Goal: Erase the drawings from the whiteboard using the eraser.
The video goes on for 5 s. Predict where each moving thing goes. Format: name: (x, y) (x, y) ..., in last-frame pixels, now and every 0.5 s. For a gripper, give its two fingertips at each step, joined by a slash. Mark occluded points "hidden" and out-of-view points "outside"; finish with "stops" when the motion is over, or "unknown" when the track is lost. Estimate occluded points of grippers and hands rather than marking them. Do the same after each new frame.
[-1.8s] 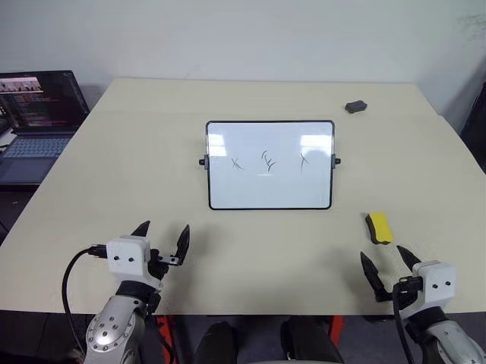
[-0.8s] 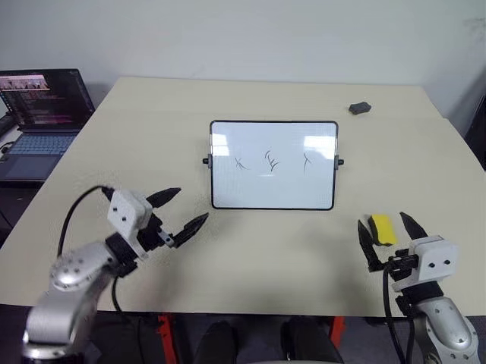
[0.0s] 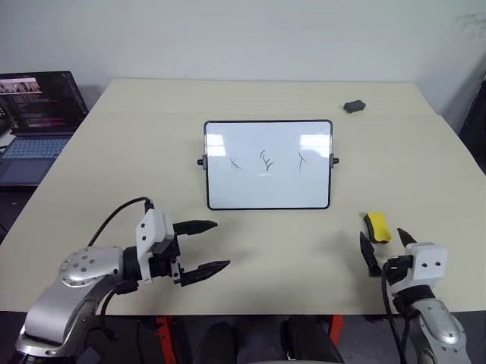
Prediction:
yellow and black eraser: (377, 227) (377, 227) (377, 227) (377, 227) (375, 227) (372, 227) (371, 227) (371, 227) (371, 227) (371, 227) (346, 155)
left gripper: (218, 224)/(231, 262) (230, 224)/(240, 264) (238, 225)/(246, 267) (238, 226)/(246, 270) (236, 227)/(244, 270) (236, 230)/(244, 272) (236, 229)/(245, 271) (236, 228)/(245, 270) (236, 228)/(245, 271) (235, 231)/(245, 271) (226, 215)/(241, 250)
right gripper: (361, 231)/(397, 227) (362, 217)/(397, 215) (362, 211)/(395, 209) (362, 215)/(391, 213) (369, 219)/(386, 215) (366, 216)/(386, 214) (360, 214)/(385, 212) (354, 215)/(383, 212) (352, 217)/(381, 213) (359, 216)/(377, 212) (334, 152)/(355, 146)

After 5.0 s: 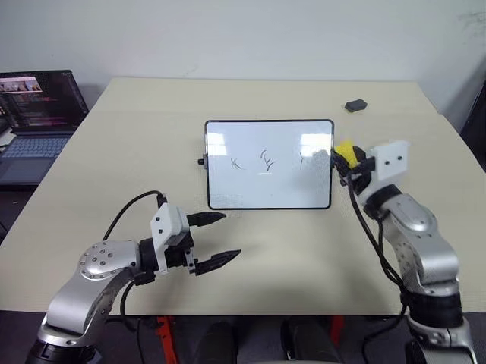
yellow and black eraser: (346, 155) (326, 150) (314, 153) (309, 155) (306, 150) (302, 155) (297, 169) (297, 178) (302, 170) (284, 153) (267, 147)
left gripper: (226, 215)/(241, 250) (231, 188)/(245, 221) (240, 178)/(253, 211) (241, 181)/(254, 213) (232, 184)/(248, 214) (231, 182)/(248, 212) (230, 180)/(247, 210) (226, 175)/(245, 203) (217, 161)/(239, 186) (218, 160)/(240, 183) (220, 165)/(241, 188)
right gripper: (334, 152)/(355, 146) (314, 145)/(332, 139) (301, 149)/(320, 142) (297, 152)/(315, 143) (293, 148)/(311, 138) (289, 153)/(306, 144) (285, 168)/(301, 159) (284, 178)/(300, 168) (288, 169)/(305, 158) (270, 152)/(286, 140) (256, 149)/(270, 136)

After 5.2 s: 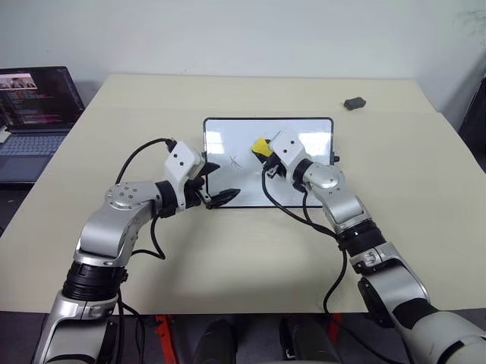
yellow and black eraser: (264, 150) (264, 173) (265, 166) (267, 177) (279, 142) (282, 155) (283, 166) (273, 150) (250, 142) (240, 147) (238, 162)
left gripper: (220, 166)/(241, 190) (210, 171)/(231, 194) (210, 173)/(231, 196) (215, 174)/(234, 199) (216, 176)/(235, 200) (216, 176)/(235, 200) (211, 173)/(232, 196) (204, 172)/(226, 193) (199, 168)/(222, 187) (196, 172)/(220, 191) (197, 179)/(220, 198)
right gripper: (254, 152)/(268, 140) (254, 175)/(267, 162) (254, 169)/(266, 154) (257, 181)/(269, 166) (270, 145)/(283, 130) (271, 158)/(284, 144) (271, 169)/(283, 153) (259, 152)/(272, 135) (238, 147)/(248, 129) (229, 152)/(238, 135) (228, 168)/(235, 150)

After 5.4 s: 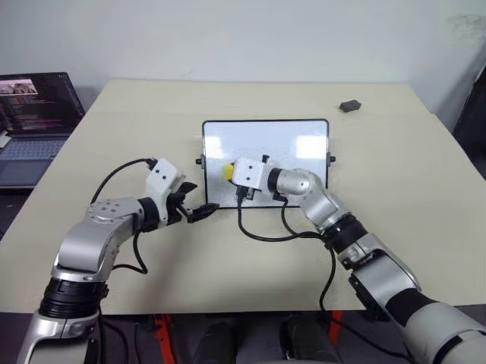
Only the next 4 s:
yellow and black eraser: (236, 173) (239, 151) (256, 157) (276, 168) (355, 203) (376, 208) (380, 206) (383, 205) (385, 205)
left gripper: (197, 186)/(220, 205) (199, 188)/(220, 207) (203, 191)/(224, 211) (207, 194)/(229, 215) (245, 198)/(259, 230) (257, 213)/(265, 252) (252, 213)/(261, 252) (243, 208)/(256, 245) (226, 198)/(244, 227)
right gripper: (228, 180)/(233, 162) (230, 157)/(238, 140) (245, 161)/(257, 146) (262, 169)/(276, 155) (342, 198)/(361, 192) (364, 200)/(384, 197) (370, 191)/(396, 187) (376, 180)/(409, 177) (358, 167)/(395, 158)

